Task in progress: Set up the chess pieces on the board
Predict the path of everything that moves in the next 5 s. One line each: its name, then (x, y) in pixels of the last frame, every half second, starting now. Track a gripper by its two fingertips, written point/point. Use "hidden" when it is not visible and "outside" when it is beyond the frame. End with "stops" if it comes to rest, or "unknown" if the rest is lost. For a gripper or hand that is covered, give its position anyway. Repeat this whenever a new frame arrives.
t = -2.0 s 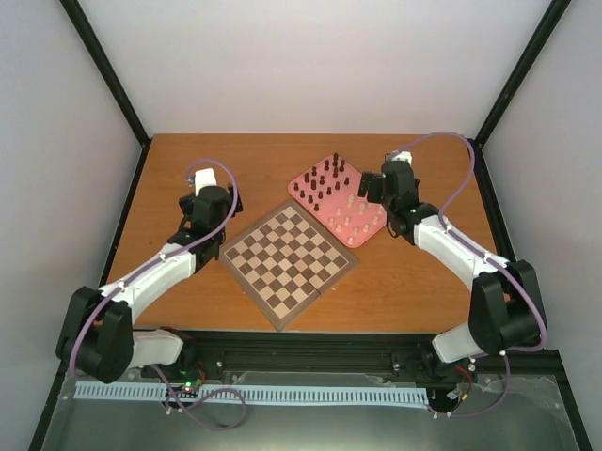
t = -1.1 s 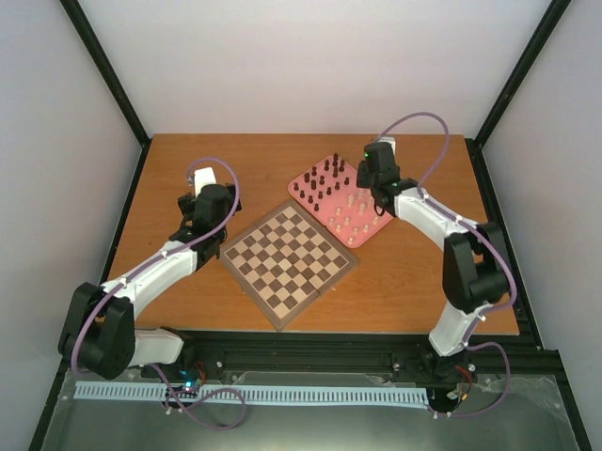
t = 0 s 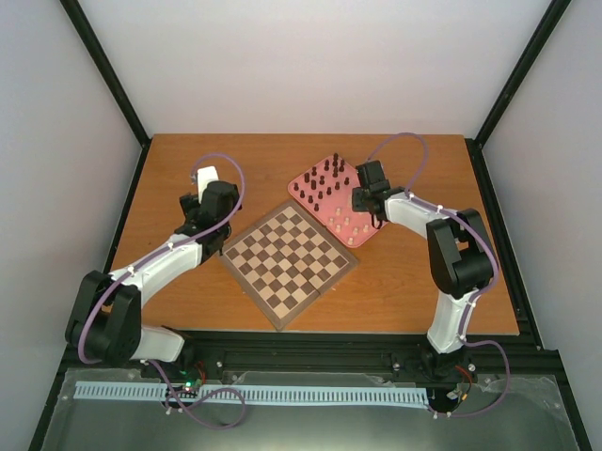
robot's right gripper: (361, 198)/(371, 198) (367, 192)/(380, 192) (380, 189)/(392, 190) (375, 181)/(385, 182) (362, 194)/(373, 193) (356, 200)/(367, 199) (357, 201)/(366, 200) (357, 202)/(366, 201) (360, 203)/(364, 202) (361, 196)/(365, 195) (321, 206)/(325, 204)

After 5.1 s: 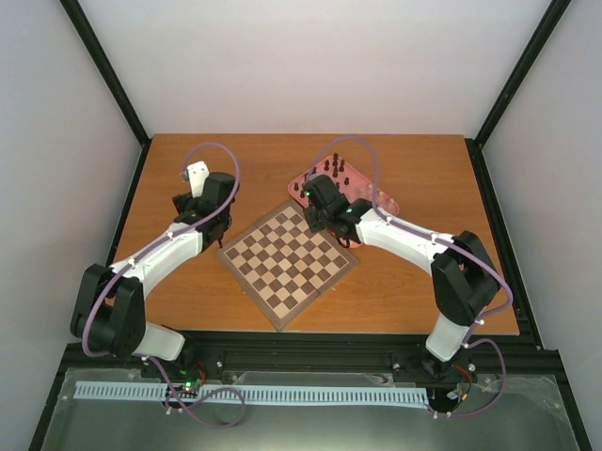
robot's left gripper: (180, 195)/(214, 182) (162, 179)/(197, 160) (153, 180)/(189, 160) (157, 181)/(193, 161) (160, 181)/(196, 162) stops
robot's right gripper: (316, 210)/(320, 208) (283, 243)/(287, 241) (263, 261)/(266, 258) (251, 272)/(254, 269) (250, 273)/(253, 269) (252, 275)/(254, 272) (251, 275)/(254, 272) (252, 276)/(255, 273) (252, 277)/(255, 274) (251, 282)/(257, 274) (245, 279)/(258, 264)

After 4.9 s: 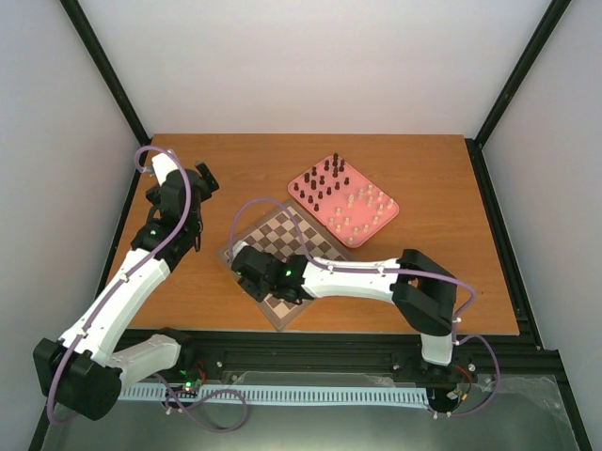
robot's right gripper: (245, 280)/(258, 265) (285, 217)/(307, 206) (378, 188)/(391, 189) (384, 193)/(393, 194) (369, 183)/(378, 184) (365, 192)/(374, 192) (365, 194)/(374, 193) (365, 195)/(374, 194) (368, 194)/(370, 194) (370, 194)/(371, 194) (344, 193)/(346, 193)

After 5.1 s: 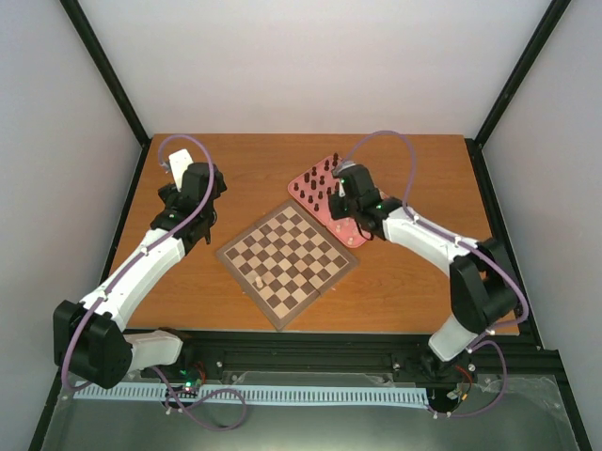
robot's right gripper: (337, 196)/(339, 196) (295, 238)/(296, 237) (266, 271)/(268, 270) (261, 275)/(263, 274) (258, 285)/(259, 283) stops

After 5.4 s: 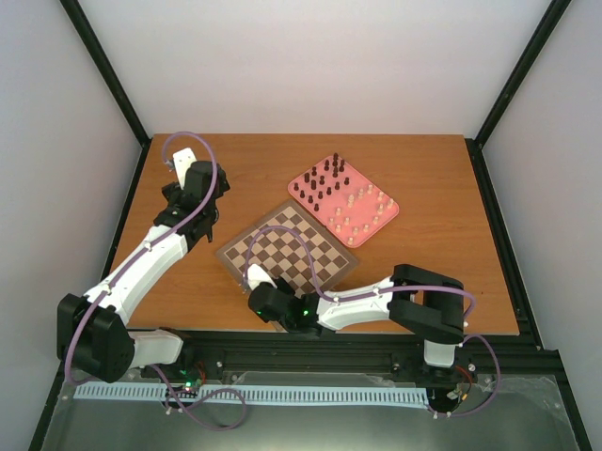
robot's right gripper: (254, 287)/(259, 281) (255, 281)/(261, 275) (267, 279)/(274, 273) (272, 295)/(277, 289) (272, 297)/(278, 292) (271, 297)/(276, 291) (268, 294)/(273, 288) (269, 294)/(274, 289) (289, 275)/(296, 270) (350, 200)/(369, 199) (387, 172)/(409, 174)

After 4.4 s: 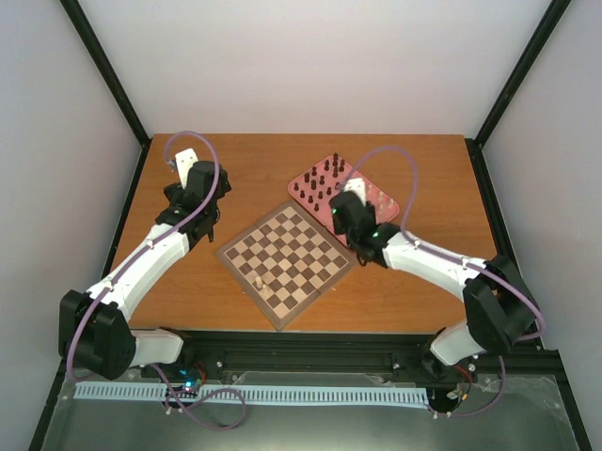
robot's left gripper: (176, 184)/(211, 169) (176, 184)/(211, 170) (178, 185)/(213, 172) (178, 186)/(213, 172) (179, 185)/(214, 171) (179, 185)/(214, 172) (179, 185)/(214, 172) (179, 185)/(214, 172) (169, 183)/(205, 168) (148, 181)/(186, 161) (150, 185)/(187, 165)
robot's right gripper: (342, 206)/(359, 204) (385, 170)/(407, 172) (389, 191)/(408, 192) (387, 196)/(403, 197) (388, 200)/(400, 201) (390, 200)/(394, 200) (388, 188)/(391, 189) (319, 192)/(322, 191) (253, 226)/(255, 224) (235, 249)/(237, 247) (233, 260)/(234, 258)

